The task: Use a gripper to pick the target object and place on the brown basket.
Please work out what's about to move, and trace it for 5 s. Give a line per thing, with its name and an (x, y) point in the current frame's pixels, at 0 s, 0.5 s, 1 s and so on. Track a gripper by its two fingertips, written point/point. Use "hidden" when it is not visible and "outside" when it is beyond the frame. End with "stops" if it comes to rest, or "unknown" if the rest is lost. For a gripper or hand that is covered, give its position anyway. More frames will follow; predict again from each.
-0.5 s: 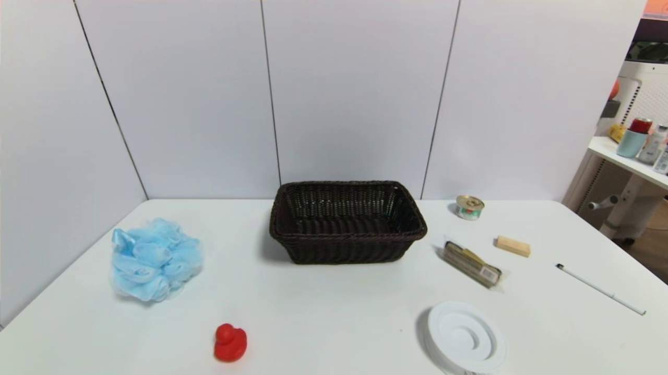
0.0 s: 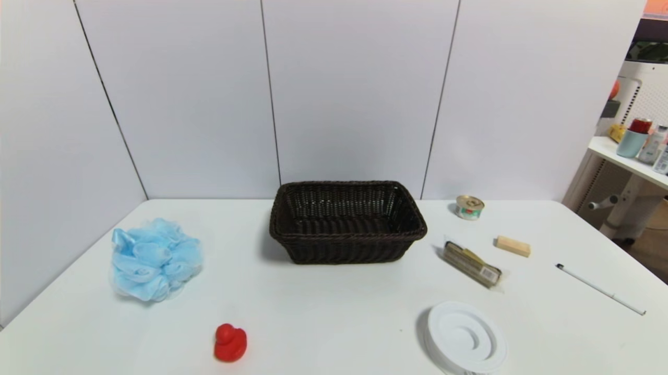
blue bath pouf: (156, 260) (156, 260) (156, 260) (156, 260) (155, 261) (154, 263) (154, 265) (167, 237) (219, 196) (287, 159) (321, 182)
robot's left gripper: outside outside outside/(51, 365) (38, 214)/(108, 226) (130, 217)/(178, 226) (148, 251)/(191, 257) (160, 262)/(182, 265) (172, 232)/(186, 233) (224, 161)/(229, 162) (291, 138)/(296, 138) (322, 158)/(331, 160)

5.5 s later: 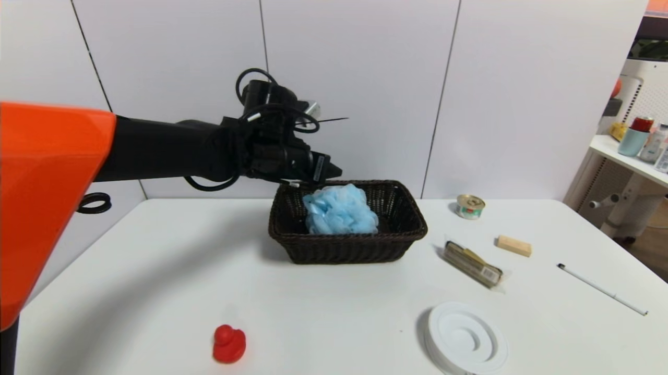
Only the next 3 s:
robot's left gripper: (313, 162)/(339, 169) (259, 178)/(295, 197) (96, 280)/(147, 319) outside outside stops

